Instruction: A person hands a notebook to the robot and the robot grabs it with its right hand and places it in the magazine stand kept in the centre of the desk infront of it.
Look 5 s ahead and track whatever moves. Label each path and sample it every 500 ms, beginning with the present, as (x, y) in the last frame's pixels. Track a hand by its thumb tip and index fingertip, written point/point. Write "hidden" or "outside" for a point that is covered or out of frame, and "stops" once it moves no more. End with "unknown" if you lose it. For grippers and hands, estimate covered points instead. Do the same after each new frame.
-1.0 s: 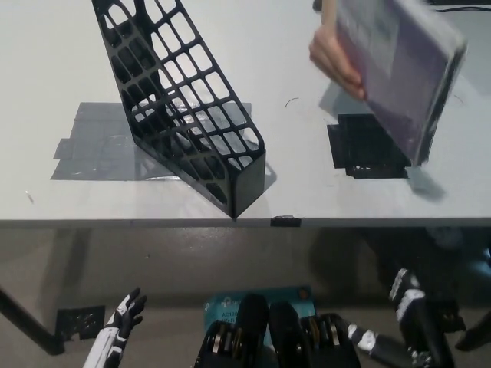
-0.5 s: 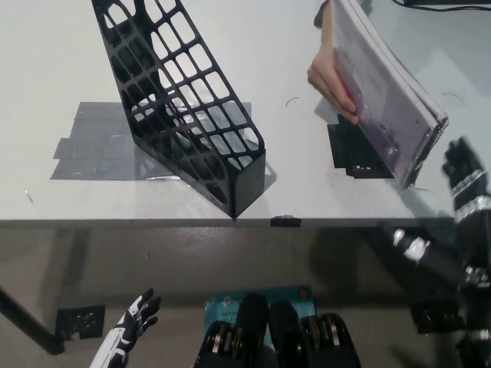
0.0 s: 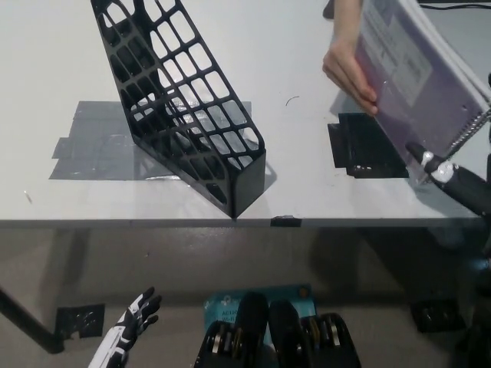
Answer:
purple spiral notebook: (420, 77) (420, 77) (406, 71) (386, 79) (347, 90) (357, 49) (347, 9) (311, 6) (273, 27) (245, 35) (196, 80)
left robot hand: (140, 307)/(153, 287) (139, 303)/(154, 282) (141, 299)/(156, 277) (141, 297)/(156, 276) (142, 294)/(156, 273) (142, 290)/(156, 269) (142, 288)/(156, 268) (145, 281)/(160, 261) (145, 282)/(160, 261) (145, 282)/(160, 261) (146, 278)/(161, 257)
right robot hand: (407, 146)/(489, 75) (379, 109)/(470, 24) (369, 91)/(449, 17) (354, 96)/(416, 54) (337, 96)/(372, 71) (371, 50)/(399, 32) (391, 0)/(414, 0) (345, 0)/(370, 0) (287, 1)/(313, 0) (251, 3)/(276, 0) (205, 27)/(250, 0)
human hand: (377, 74)/(376, 99) (374, 69)/(370, 94) (357, 59)/(352, 86) (343, 66)/(333, 92) (295, 81)/(270, 103) outside outside outside outside outside outside

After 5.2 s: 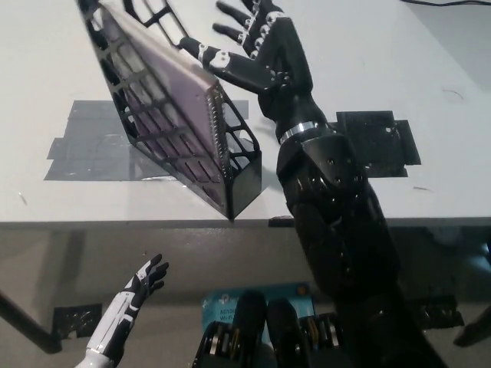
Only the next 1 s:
left robot hand: (147, 275)/(161, 255) (147, 269)/(161, 248) (147, 265)/(162, 245)
right robot hand: (180, 41)/(239, 0) (170, 31)/(224, 0) (299, 0)/(353, 0)

